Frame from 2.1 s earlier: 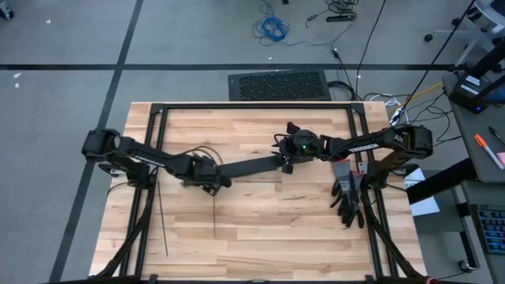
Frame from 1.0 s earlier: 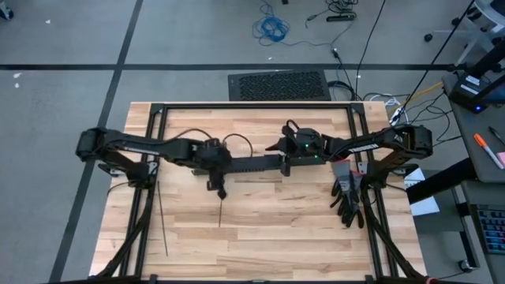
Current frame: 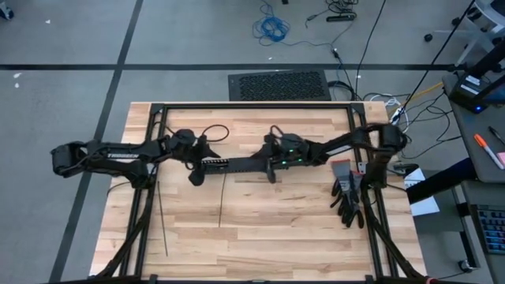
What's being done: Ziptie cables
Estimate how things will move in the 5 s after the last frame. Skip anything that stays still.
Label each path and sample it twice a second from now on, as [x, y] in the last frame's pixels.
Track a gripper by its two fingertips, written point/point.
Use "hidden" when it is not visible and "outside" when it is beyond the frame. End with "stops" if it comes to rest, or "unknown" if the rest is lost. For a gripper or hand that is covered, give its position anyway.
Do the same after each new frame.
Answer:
black zip tie: [223, 193] [223, 192] [223, 191] [223, 191] [223, 190] [223, 190] [223, 188] [225, 187] stops
robot's left gripper: [220, 158]/[220, 169] [223, 162]/[222, 173] [223, 154]/[222, 166] [226, 157]/[225, 168] [229, 155]/[228, 167] stops
robot's right gripper: [250, 166]/[250, 158] [236, 164]/[237, 153] [234, 160]/[234, 154] [233, 160]/[234, 153] [233, 158]/[234, 152] [233, 158]/[234, 152] [237, 163]/[238, 158] [239, 159]/[240, 158] [239, 157]/[239, 157] [238, 156]/[238, 156] [235, 158]/[235, 158]

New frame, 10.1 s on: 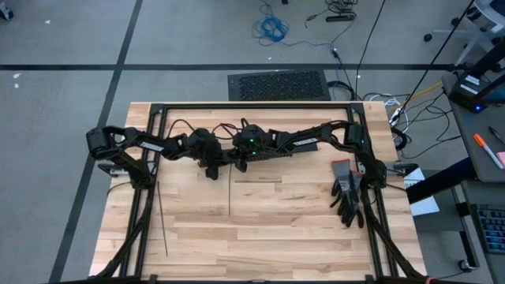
black slotted cable organizer: [257, 154] [257, 155] [257, 155] [257, 153] [256, 152] [255, 151] [255, 151] [258, 161] [258, 165] stops
black zip tie: [230, 181] [229, 182] [227, 182] [231, 183] [234, 183] [236, 184] [237, 185] [231, 190] [229, 192] stops
robot's left gripper: [226, 154]/[228, 164] [226, 154]/[227, 164] [219, 150]/[220, 161] [218, 152]/[218, 164] [218, 146]/[220, 157] [207, 132]/[211, 143] [216, 147]/[222, 157] [216, 144]/[223, 154] [220, 149]/[224, 161] [217, 156]/[219, 170] [221, 158]/[222, 173]
robot's right gripper: [229, 157]/[229, 157] [230, 157]/[230, 157] [231, 158]/[231, 158] [231, 158]/[231, 158] [231, 158]/[231, 158] [225, 152]/[225, 150] [243, 143]/[244, 138] [255, 148]/[256, 143] [254, 136]/[256, 131] [247, 150]/[249, 145] [246, 156]/[248, 151]

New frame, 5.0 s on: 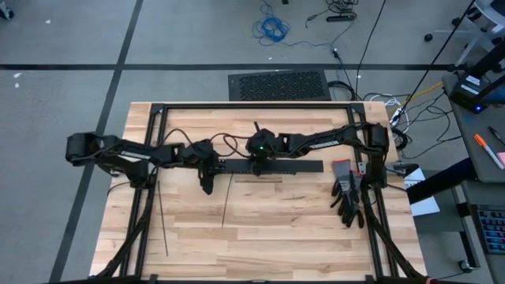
black zip tie: [227, 194] [226, 190] [231, 189] [237, 188] [239, 187] [238, 187] [238, 187] [238, 188] [239, 188] stops
robot's left gripper: [221, 158]/[222, 173] [222, 156]/[223, 170] [224, 156]/[226, 168] [227, 156]/[228, 167] [230, 160]/[232, 169] [228, 159]/[229, 170] [223, 154]/[226, 170] [223, 156]/[226, 170] [225, 157]/[227, 168] [227, 158]/[229, 168] [229, 159]/[231, 169]
robot's right gripper: [246, 156]/[248, 151] [240, 159]/[242, 154] [238, 163]/[240, 158] [239, 162]/[240, 159] [240, 162]/[240, 161] [240, 162]/[240, 162] [241, 162]/[241, 162] [241, 163]/[241, 163] [241, 163]/[241, 163] [240, 163]/[240, 163] [237, 165]/[237, 165]

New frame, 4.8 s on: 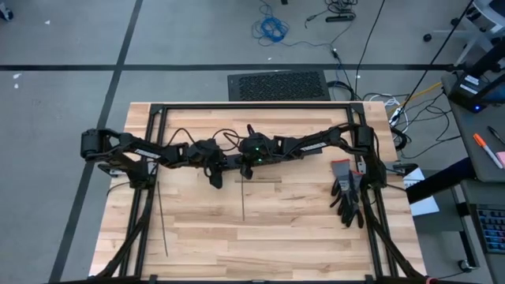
robot's left gripper: [229, 158]/[231, 169] [228, 160]/[230, 170] [219, 155]/[222, 167] [216, 153]/[219, 165] [220, 158]/[221, 170] [222, 154]/[224, 171] [222, 157]/[224, 168] [225, 157]/[227, 168] [227, 158]/[229, 169] stops

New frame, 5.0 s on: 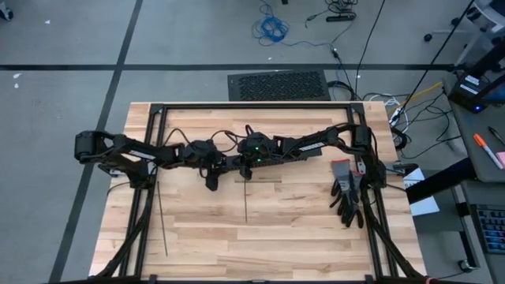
robot's left gripper: [228, 158]/[229, 172] [221, 156]/[224, 172] [223, 159]/[224, 170] [226, 159]/[227, 169] [226, 159]/[227, 170] [227, 159]/[228, 171] [217, 159]/[219, 171] [221, 158]/[223, 170] [224, 162]/[225, 174] stops

